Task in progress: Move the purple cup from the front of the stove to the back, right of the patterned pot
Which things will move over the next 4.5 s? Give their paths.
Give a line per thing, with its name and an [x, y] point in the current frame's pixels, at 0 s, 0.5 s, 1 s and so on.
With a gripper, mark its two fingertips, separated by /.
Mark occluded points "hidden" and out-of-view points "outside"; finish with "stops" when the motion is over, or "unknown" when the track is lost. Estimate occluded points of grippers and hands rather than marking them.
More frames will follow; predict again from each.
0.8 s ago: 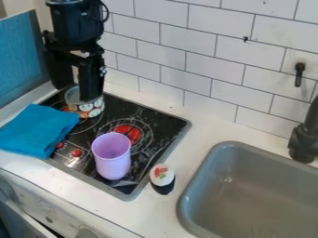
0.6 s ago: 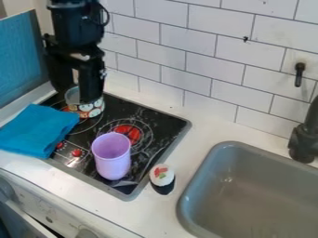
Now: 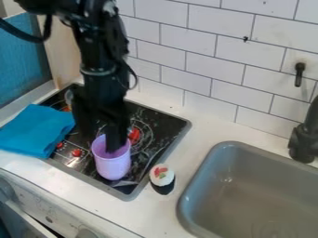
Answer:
purple cup: [112, 156] [113, 156] [112, 156] [109, 160] [112, 134] [118, 107] [130, 106] [140, 105] [135, 107] [132, 109]
black robot gripper: [88, 140]/[112, 152] [91, 146]/[116, 159] [87, 155]/[112, 166] [92, 162]/[102, 165] [98, 136]/[104, 137] [103, 108]/[110, 110] [116, 106]/[123, 108] [127, 104]/[134, 105] [114, 100]/[131, 106] [96, 87]/[122, 99]

